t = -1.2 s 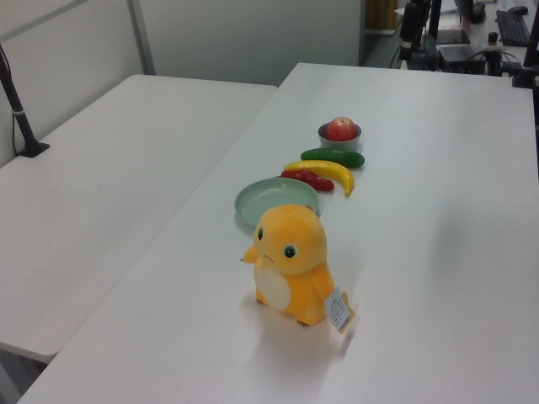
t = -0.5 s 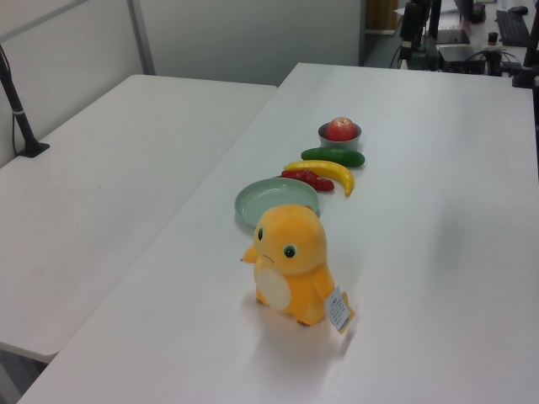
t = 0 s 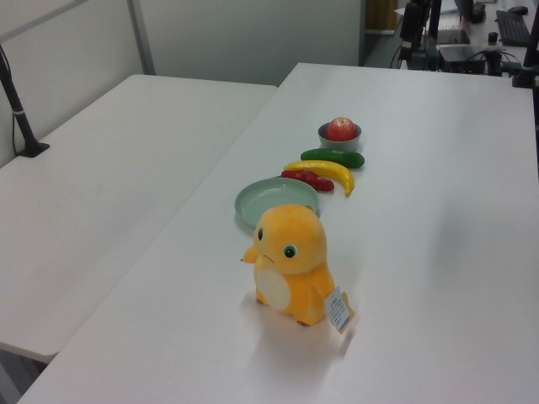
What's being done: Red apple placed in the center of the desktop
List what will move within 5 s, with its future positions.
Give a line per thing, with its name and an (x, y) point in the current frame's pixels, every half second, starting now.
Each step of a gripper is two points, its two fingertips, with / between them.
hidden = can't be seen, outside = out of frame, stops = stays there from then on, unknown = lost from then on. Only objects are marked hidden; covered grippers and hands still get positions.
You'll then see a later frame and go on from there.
red apple: (341, 131) (341, 131) (341, 131) (341, 131) (341, 131) (341, 131) (341, 131) (341, 127) (337, 104) (360, 82) (399, 92)
gripper: (414, 45)/(404, 58) (409, 61)/(400, 75) (368, 73)/(355, 87) (354, 74)/(339, 90) (348, 94)/(334, 110) (349, 105)/(338, 125) (350, 115)/(340, 135) (349, 120)/(341, 137) (346, 92)/(337, 108) (366, 65)/(357, 79) (406, 78)/(403, 93)

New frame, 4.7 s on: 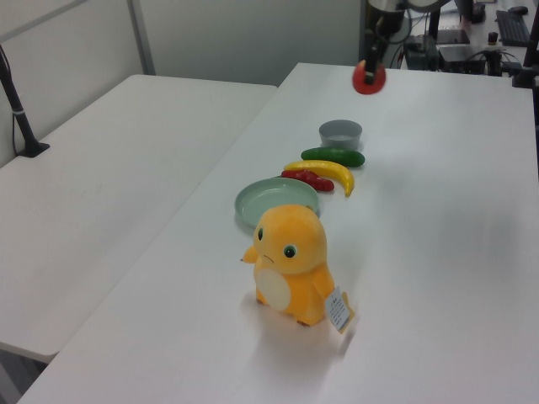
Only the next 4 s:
red apple: (369, 77) (413, 101) (438, 151) (421, 181) (420, 185) (428, 186) stops
gripper: (377, 68)/(370, 82) (419, 91)/(418, 105) (439, 141)/(443, 158) (423, 168)/(425, 187) (422, 170)/(423, 191) (421, 165)/(420, 188) (412, 127)/(408, 148) (406, 70)/(398, 87) (421, 46)/(406, 57)

